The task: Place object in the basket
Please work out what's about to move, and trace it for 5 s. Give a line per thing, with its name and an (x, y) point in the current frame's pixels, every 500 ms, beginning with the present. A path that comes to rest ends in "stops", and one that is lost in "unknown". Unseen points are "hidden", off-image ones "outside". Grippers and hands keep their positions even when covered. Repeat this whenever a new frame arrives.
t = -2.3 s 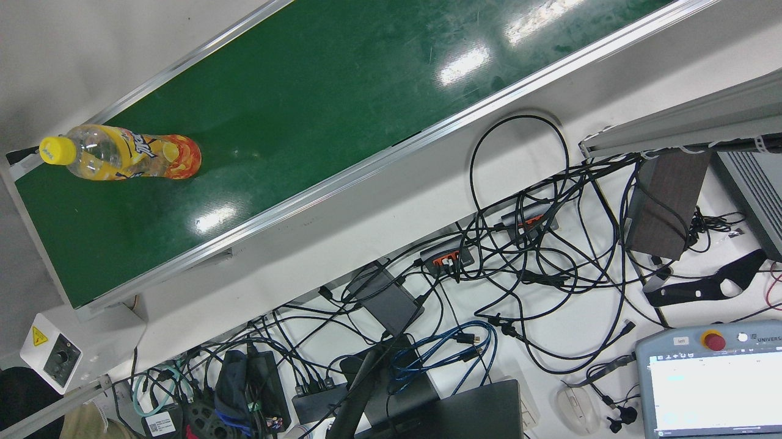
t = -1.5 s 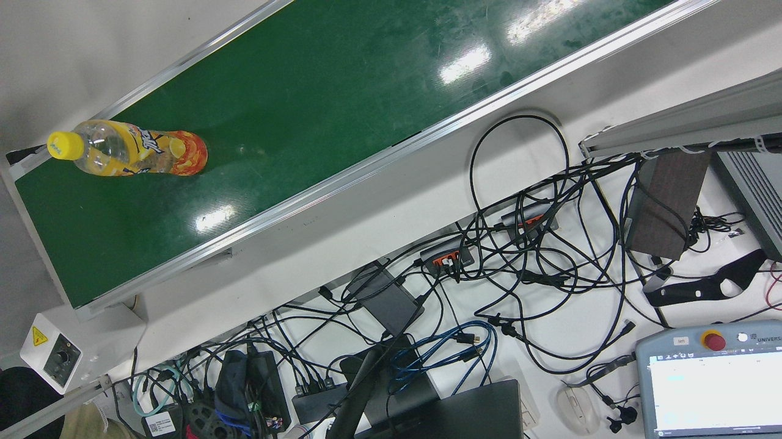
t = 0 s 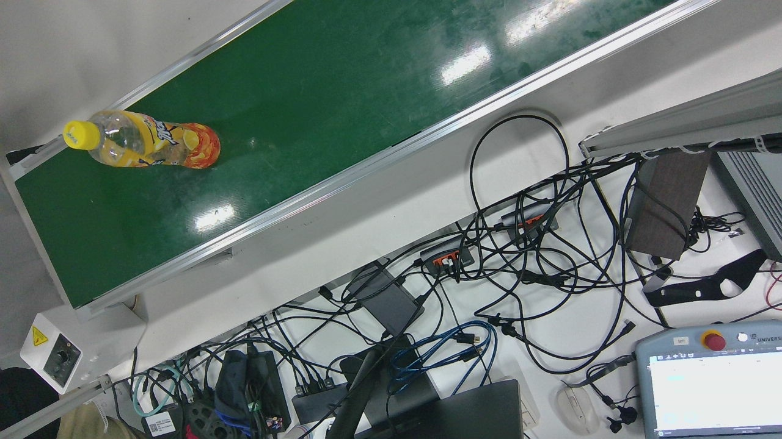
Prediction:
iced tea bottle with yellow cap: (143, 140) (148, 137) (153, 134) (157, 131) (162, 129) (166, 125) (171, 122) (176, 120) (180, 117) (185, 114) (190, 111)

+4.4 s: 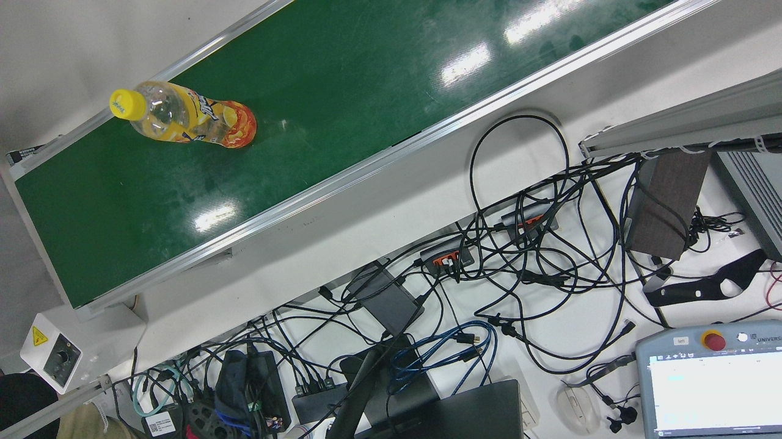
iced tea bottle with yellow cap: (184, 115) (189, 112) (195, 108) (200, 105) (205, 102) (210, 99) (215, 95) (220, 92) (225, 89) (230, 86) (235, 83)

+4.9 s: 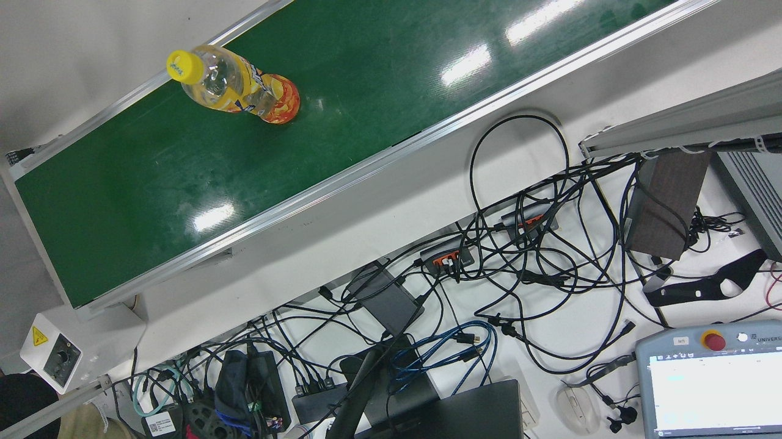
iced tea bottle with yellow cap: (235, 83) (240, 80) (245, 76) (251, 73) (256, 70) (261, 66) (267, 63) (272, 60) (278, 57) (283, 54) (290, 51)

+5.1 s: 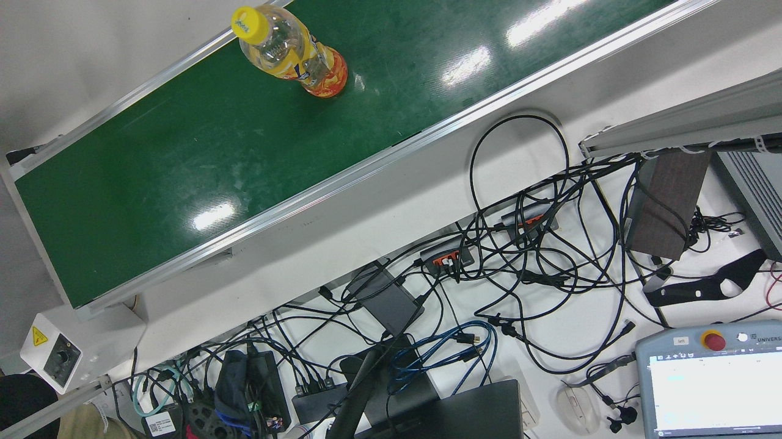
iced tea bottle with yellow cap: (291, 50) (297, 47) (303, 44) (308, 41) (314, 37) (319, 34) (325, 31) (330, 29) (336, 26) (342, 24) (348, 22)

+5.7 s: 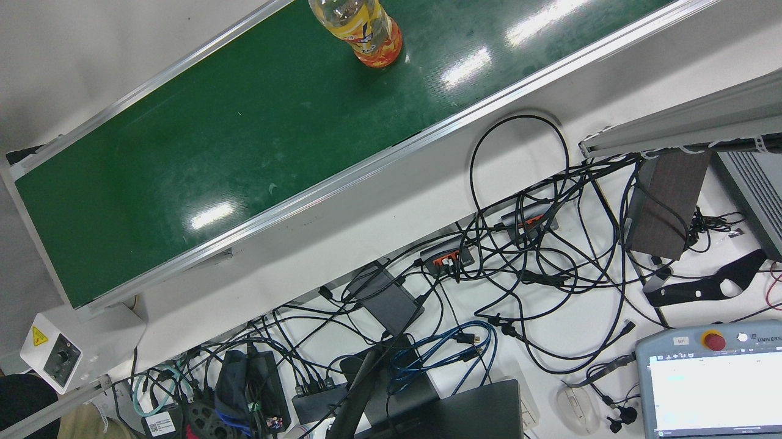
iced tea bottle with yellow cap: (357, 19) (363, 18) (370, 17) (377, 16) (384, 14) (391, 13) (398, 12) (404, 11) (412, 10) (419, 9) (427, 8)

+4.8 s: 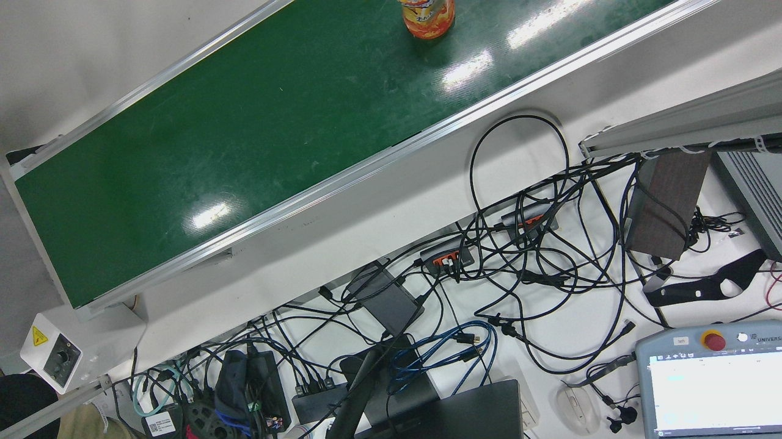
iced tea bottle with yellow cap: (424, 9) (432, 8) (438, 7) (444, 6) (450, 6) (455, 5) (461, 4) (467, 3) (472, 2) (478, 2) (483, 1)

